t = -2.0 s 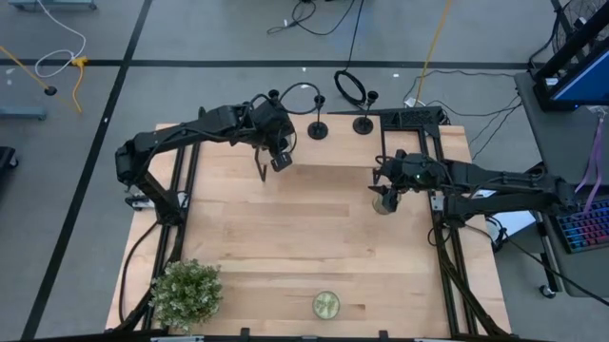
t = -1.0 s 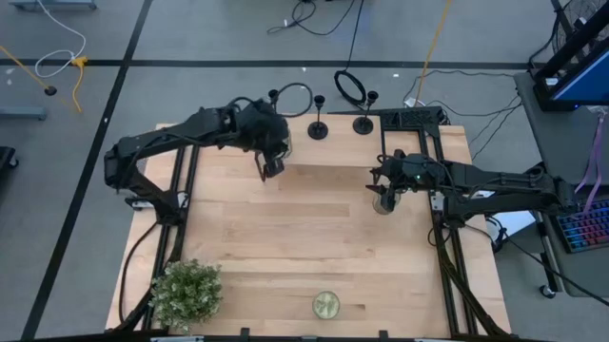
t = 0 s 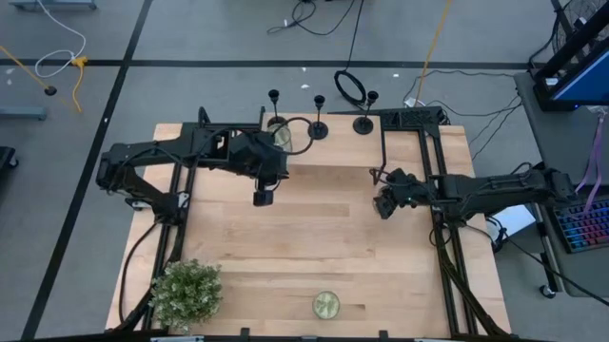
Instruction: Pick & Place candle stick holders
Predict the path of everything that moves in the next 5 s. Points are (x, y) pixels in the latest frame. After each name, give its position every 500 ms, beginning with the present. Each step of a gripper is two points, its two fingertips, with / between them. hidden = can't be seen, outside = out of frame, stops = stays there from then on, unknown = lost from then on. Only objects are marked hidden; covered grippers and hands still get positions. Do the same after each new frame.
green candle in glass jar: (385, 200) (386, 201) (387, 207) (388, 217) (386, 221) (380, 221) (367, 217) (354, 187) (360, 152) (365, 143) (367, 137)
robot's left gripper: (288, 173)/(288, 176) (288, 168)/(288, 171) (288, 168)/(288, 171) (288, 168)/(288, 171) (288, 168)/(288, 171) (288, 168)/(288, 171) (288, 168)/(288, 171) (288, 169)/(288, 172) (288, 169)/(288, 172) (288, 166)/(288, 170) (287, 157)/(287, 160)
robot's right gripper: (374, 198)/(382, 192) (375, 198)/(379, 194) (378, 213)/(378, 212) (391, 233)/(391, 229) (381, 225)/(382, 220) (381, 227)/(381, 226) (371, 238)/(371, 238) (355, 193)/(355, 193) (368, 160)/(368, 160) (372, 154)/(372, 154) (370, 153)/(369, 149)

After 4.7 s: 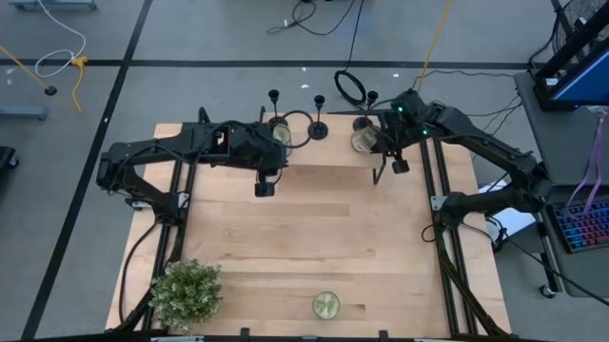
robot's left gripper: (287, 161)/(287, 164) (286, 154)/(286, 157) (285, 151)/(285, 155) (291, 175)/(291, 178) (321, 242)/(321, 245) (331, 259)/(329, 262) (330, 287)/(329, 290) (331, 293)/(331, 296) (332, 288)/(332, 292) (333, 281)/(333, 284) (331, 283)/(330, 286)
robot's right gripper: (371, 153)/(370, 152) (369, 152)/(368, 147) (376, 148)/(375, 142) (378, 167)/(376, 161) (372, 208)/(370, 202) (370, 208)/(368, 202) (371, 215)/(369, 211) (370, 229)/(368, 225) stops

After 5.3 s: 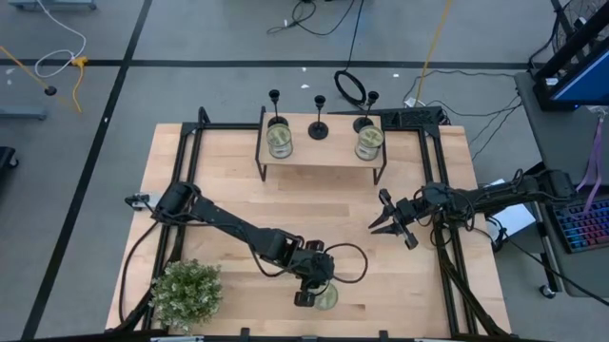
green candle in glass jar: (324, 295) (328, 252) (331, 208) (334, 159) (326, 143) (323, 143) stops
robot's left gripper: (325, 281)/(325, 284) (326, 275)/(326, 278) (330, 243)/(330, 243) (325, 145)/(325, 145) (320, 129)/(320, 129) (317, 127)/(318, 128) (316, 124)/(316, 124) (312, 123)/(312, 123) (258, 133)/(258, 134) (242, 180)/(242, 180) (247, 201)/(247, 201)
robot's right gripper: (371, 232)/(369, 228) (371, 232)/(369, 228) (371, 232)/(369, 228) (371, 232)/(369, 228) (371, 232)/(369, 229) (370, 233)/(369, 229) (370, 233)/(369, 229) (371, 232)/(369, 228) (377, 215)/(376, 211) (377, 211)/(375, 207) (376, 208)/(375, 204)

